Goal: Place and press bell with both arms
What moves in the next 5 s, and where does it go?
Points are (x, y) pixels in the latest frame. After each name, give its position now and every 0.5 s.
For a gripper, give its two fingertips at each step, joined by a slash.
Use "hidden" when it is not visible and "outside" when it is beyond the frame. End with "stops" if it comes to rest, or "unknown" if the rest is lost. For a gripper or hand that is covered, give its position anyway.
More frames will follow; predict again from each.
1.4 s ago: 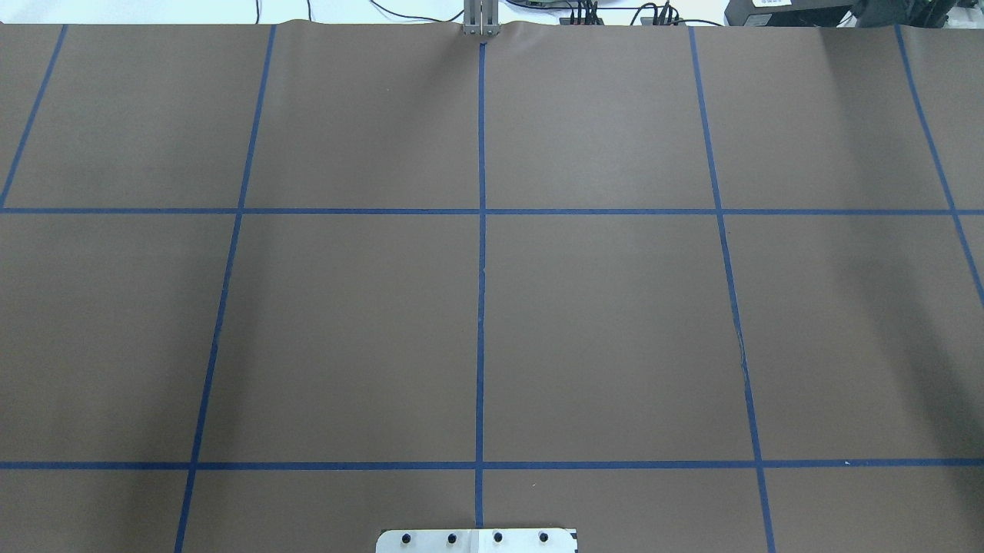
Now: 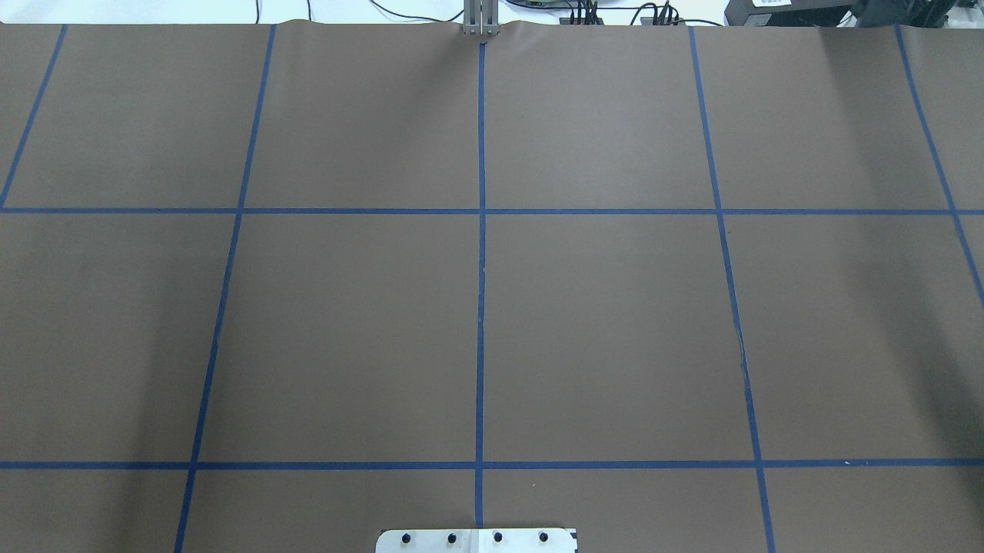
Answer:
robot's right gripper: outside outside outside outside outside outside (981, 273)/outside (978, 275)/outside (976, 276)/outside stops

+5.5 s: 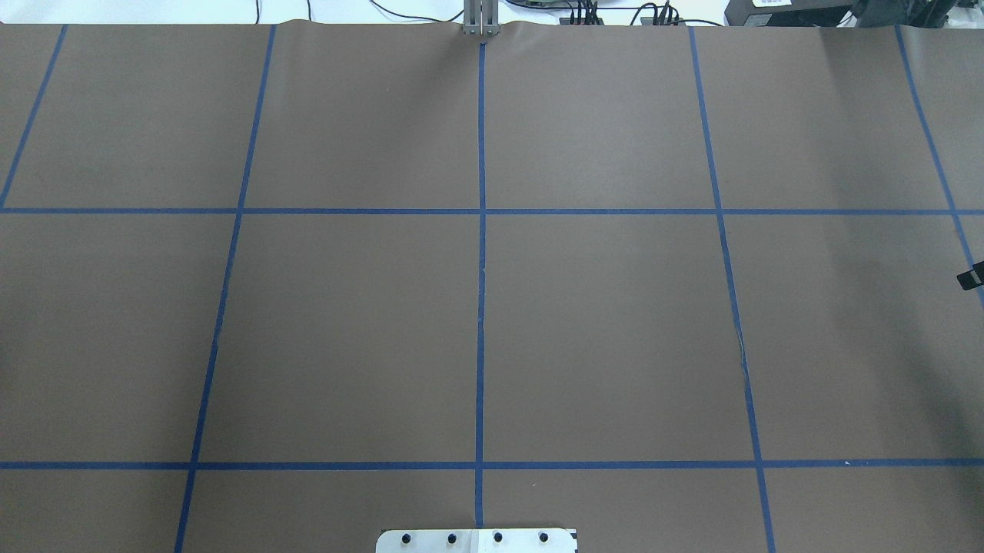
light blue bell: hidden hidden hidden hidden hidden hidden (62, 407) (209, 336) (345, 290) (425, 287) (483, 285)
robot's left gripper: outside outside outside outside outside outside (49, 398)/(80, 396) (196, 322)/(232, 316) (339, 287)/(380, 282) (454, 279)/(494, 274) (460, 285)/(500, 280)
robot's right gripper: (968, 283)/outside (967, 284)/outside (967, 285)/outside (966, 284)/outside (966, 283)/outside (966, 283)/outside (964, 283)/outside (956, 272)/outside (951, 259)/outside stops

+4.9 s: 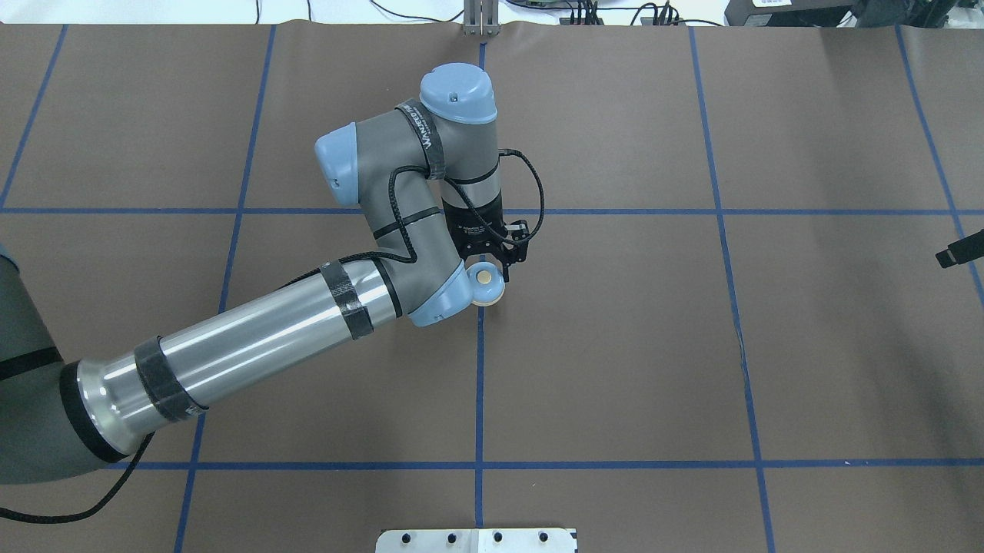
robot's left gripper: (461, 284)/(501, 278) (459, 289)/(499, 284) (461, 291)/(502, 286) (453, 278)/(507, 271) (398, 248)/(455, 238) (286, 231)/(343, 224) (236, 230)/(292, 226) stops
robot's right gripper: (947, 261)/outside (946, 262)/outside (941, 266)/outside (920, 262)/(972, 244) (773, 238)/(829, 231) (566, 269)/(618, 274) (495, 287)/(502, 288) (488, 298)/(488, 298) (491, 292)/(491, 292) (489, 288)/(489, 288) (504, 261)/(504, 261)

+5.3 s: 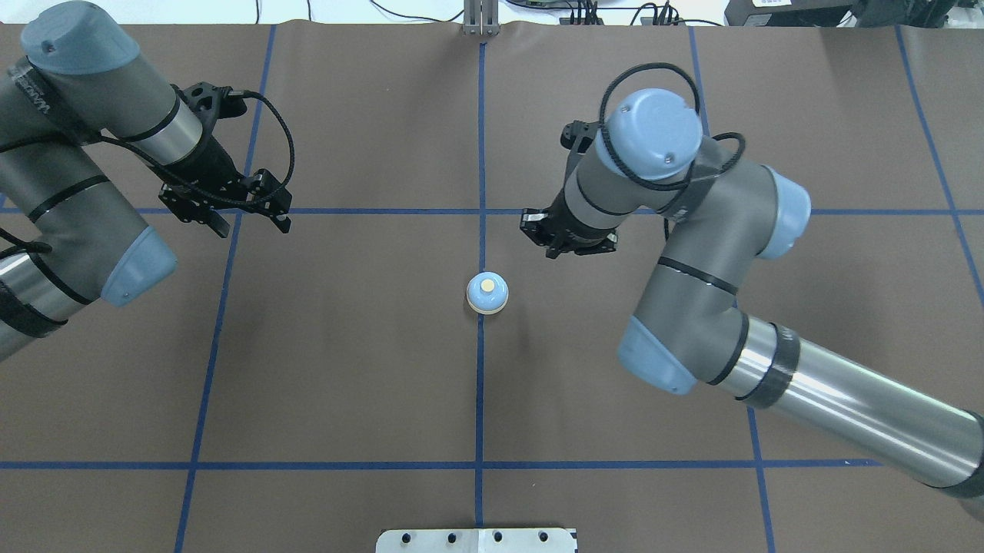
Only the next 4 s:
robot's left gripper: (228, 233)/(284, 229) (147, 235)/(202, 237) outside/(40, 256) outside outside outside outside outside outside
robot's right gripper: (555, 251)/(555, 251) (724, 223)/(724, 223) (896, 217)/(903, 216) outside outside outside stops

